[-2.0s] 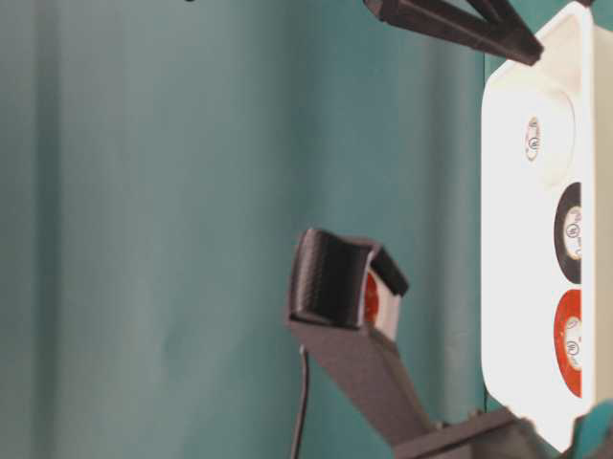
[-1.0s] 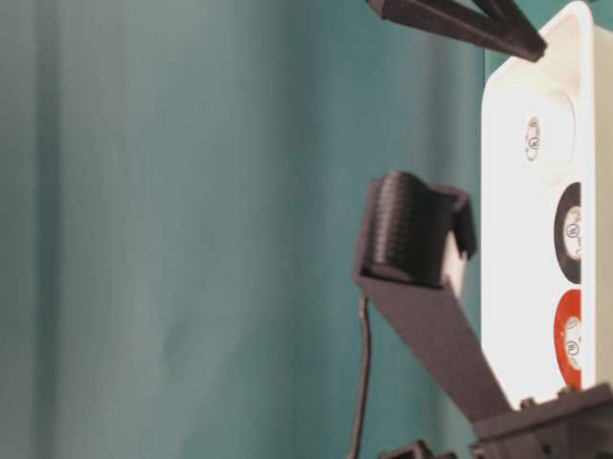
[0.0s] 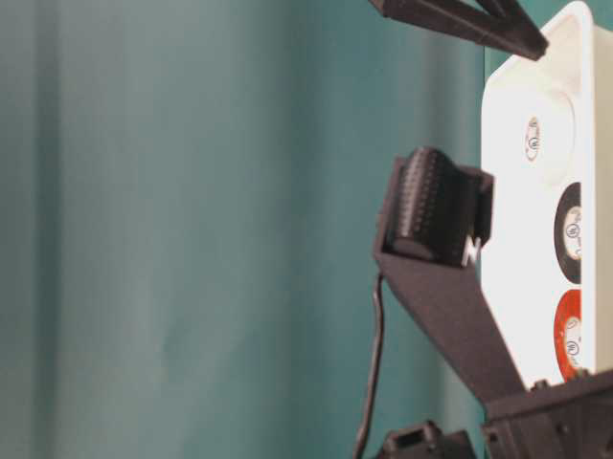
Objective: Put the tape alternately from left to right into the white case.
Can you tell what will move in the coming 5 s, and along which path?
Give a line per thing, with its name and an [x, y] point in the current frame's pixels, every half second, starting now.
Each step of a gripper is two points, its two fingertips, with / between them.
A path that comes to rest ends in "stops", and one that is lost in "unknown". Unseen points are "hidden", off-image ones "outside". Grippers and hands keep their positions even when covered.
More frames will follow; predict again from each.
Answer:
yellow tape roll: hidden hidden hidden hidden [537, 273] [497, 267] [488, 252] [498, 246] [511, 245] [538, 242] [538, 242]
left gripper: outside outside outside outside [527, 279]/[512, 275] [492, 273]/[480, 270] [484, 255]/[471, 254] [496, 249]/[482, 248] [508, 247]/[492, 246] [515, 241]/[496, 239] [520, 249]/[498, 249]

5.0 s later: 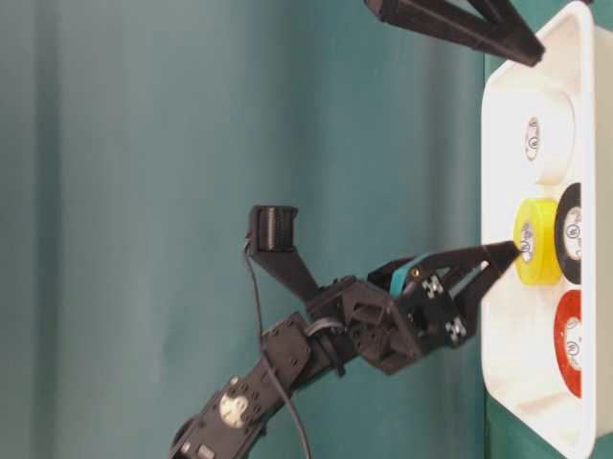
left gripper: [520, 250]/[498, 250] [555, 287]/[508, 275] [603, 358]/[552, 330] [611, 449]/[582, 413] [611, 452]/[583, 415] [611, 455]/[584, 417] [611, 457]/[585, 419] [611, 457]/[586, 421] stops
right gripper: [539, 59]/[590, 0] [539, 59]/[590, 0] [536, 61]/[586, 2] [536, 61]/[586, 2] [528, 73]/[579, 14] [545, 113]/[585, 65] [579, 173]/[599, 144] [611, 233]/[611, 223] [611, 244]/[611, 234] [611, 247]/[611, 239] [611, 250]/[611, 245]

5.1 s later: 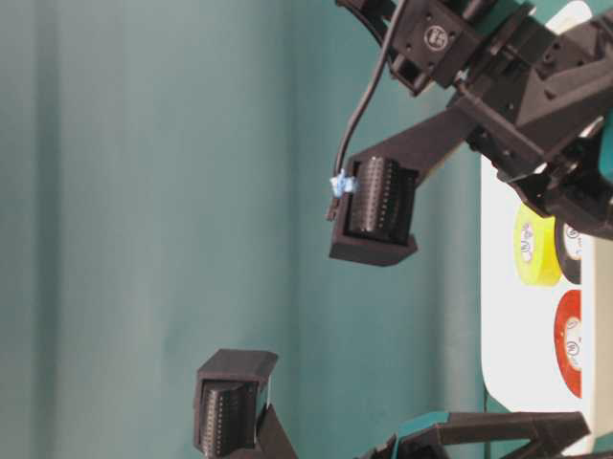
teal tape roll: hidden hidden [597, 266] [564, 250] [538, 220] [522, 146] [516, 122] [522, 120] [527, 117] [543, 114] [580, 117]
right gripper: [611, 251]/[611, 247] [600, 274]/[610, 270] [563, 276]/[590, 269] [525, 262]/[548, 257] [500, 228]/[521, 228] [486, 158]/[506, 153] [482, 135]/[503, 131] [488, 130]/[508, 127] [494, 126]/[514, 123] [497, 122]/[521, 120] [494, 120]/[530, 120]

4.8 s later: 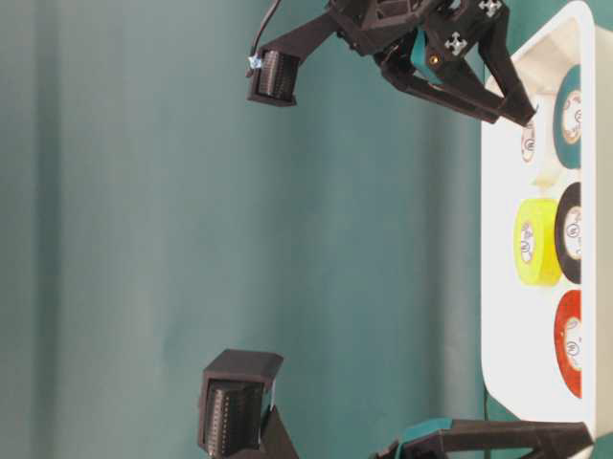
right gripper: [494, 120]/[530, 120] [494, 120]/[530, 120] [495, 119]/[533, 103] [503, 112]/[544, 85] [511, 104]/[556, 70] stops

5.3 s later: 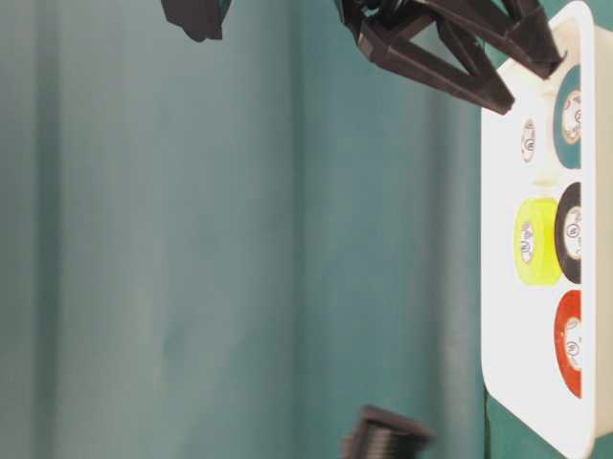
blue tape roll: hidden hidden hidden [475, 401] [463, 358] [473, 342] [496, 339] [539, 333] stops
left gripper: outside outside outside [465, 408]/[454, 399] [457, 365]/[447, 360] [468, 348]/[458, 345] [485, 343]/[471, 341] [494, 336]/[476, 334] [493, 339]/[475, 337] [497, 357]/[478, 354] [521, 391]/[496, 384]

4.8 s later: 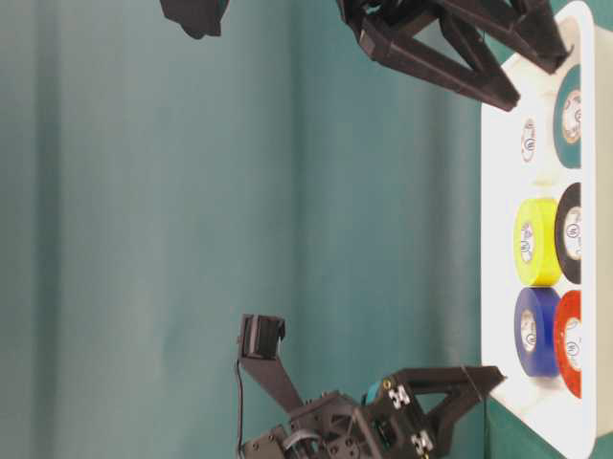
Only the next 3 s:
left gripper: [506, 377]/[486, 373] [554, 420]/[519, 407] [608, 454]/[563, 427] [611, 457]/[598, 448] [611, 457]/[607, 457] outside outside
right gripper: [514, 104]/[558, 67] [515, 104]/[559, 67] [520, 100]/[564, 62] [531, 89]/[577, 49] [543, 78]/[590, 34] [514, 77]/[557, 34] [458, 54]/[491, 11]

